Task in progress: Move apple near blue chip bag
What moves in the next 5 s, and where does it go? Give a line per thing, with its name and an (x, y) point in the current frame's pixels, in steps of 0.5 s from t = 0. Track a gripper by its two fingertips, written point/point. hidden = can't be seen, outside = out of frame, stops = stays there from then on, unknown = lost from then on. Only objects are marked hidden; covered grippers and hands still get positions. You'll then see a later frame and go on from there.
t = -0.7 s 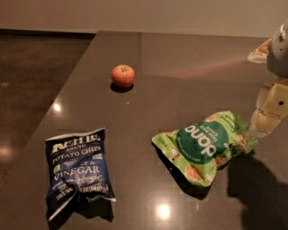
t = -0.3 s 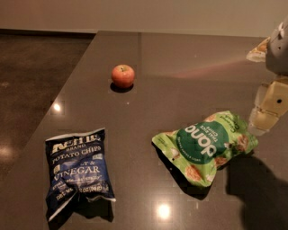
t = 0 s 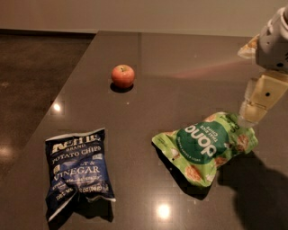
red apple: (123, 76) (123, 76) (123, 76) (123, 76) (123, 76) (122, 77) (121, 78) (120, 79) (118, 78) (105, 88) (98, 102)
robot gripper: (244, 124)/(239, 53) (210, 106)/(212, 45) (181, 97)/(187, 43) (155, 94)/(164, 46) (129, 91)/(141, 49) (123, 91)/(133, 56) (117, 91)/(125, 64) (113, 90)/(119, 68) (112, 89)/(115, 68) (102, 101)/(99, 76) (98, 116)/(89, 89)

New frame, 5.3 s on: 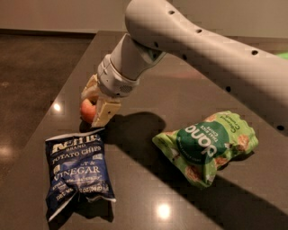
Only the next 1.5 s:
red apple: (94, 111) (98, 114) (99, 113) (100, 113)
blue chip bag: (78, 170) (78, 170) (76, 175) (75, 180)
robot gripper: (95, 126)/(83, 97) (101, 129)/(85, 101) (108, 135)/(84, 93) (115, 140)/(83, 84)

